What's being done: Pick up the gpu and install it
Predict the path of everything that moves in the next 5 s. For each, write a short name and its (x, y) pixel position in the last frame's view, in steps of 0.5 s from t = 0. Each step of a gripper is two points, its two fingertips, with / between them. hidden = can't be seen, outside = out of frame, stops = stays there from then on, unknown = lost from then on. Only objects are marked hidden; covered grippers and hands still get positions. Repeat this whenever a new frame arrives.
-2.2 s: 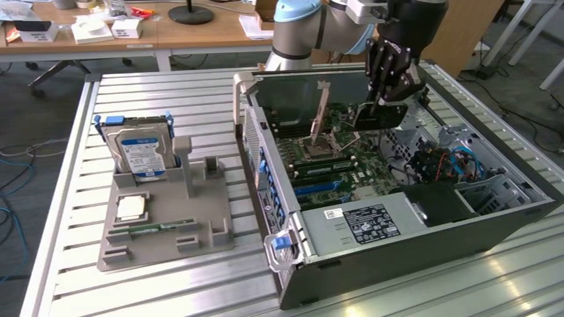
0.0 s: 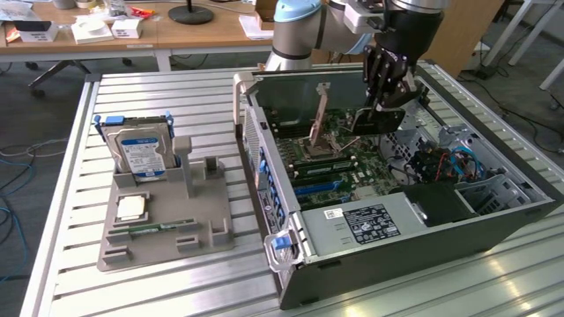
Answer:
graphics card with metal bracket: (357, 122) (357, 123) (356, 124) (355, 126) (355, 127) (354, 127) (353, 129) (353, 130) stops

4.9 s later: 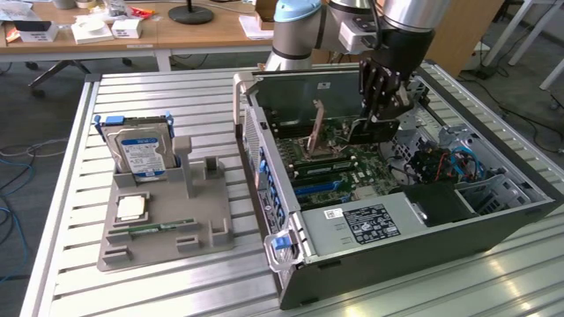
graphics card with metal bracket: (352, 133) (351, 134) (350, 135) (350, 137) (349, 138) (349, 139) (348, 141) stops
gripper: (366, 122)/(369, 128) (365, 123)/(369, 129) (364, 125)/(368, 131) (364, 126)/(368, 132) (363, 128)/(367, 134) (363, 129)/(366, 135) (362, 130)/(366, 136) (362, 132)/(365, 137) stops

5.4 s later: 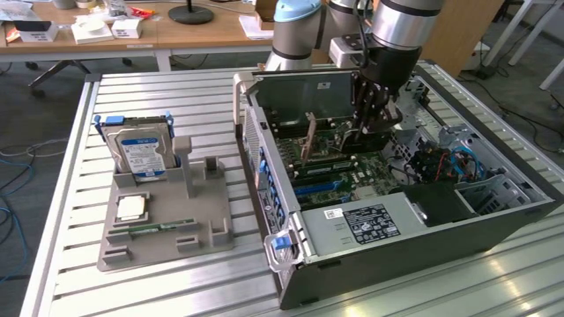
gripper: (358, 132)/(361, 138) (357, 134)/(360, 140) (356, 136)/(360, 142) (355, 138)/(359, 144) (355, 140)/(358, 146) (355, 140)/(358, 146) (355, 140)/(358, 146) (356, 142)/(359, 148) stops

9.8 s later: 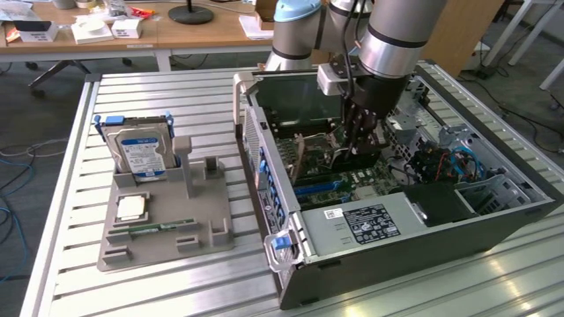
gripper: (348, 151)/(351, 158) (347, 152)/(350, 158) (347, 154)/(350, 160) (346, 154)/(349, 161) (344, 155)/(348, 161) (343, 155)/(346, 162) (343, 156)/(346, 162) (342, 156)/(345, 162) (340, 156)/(343, 163) stops

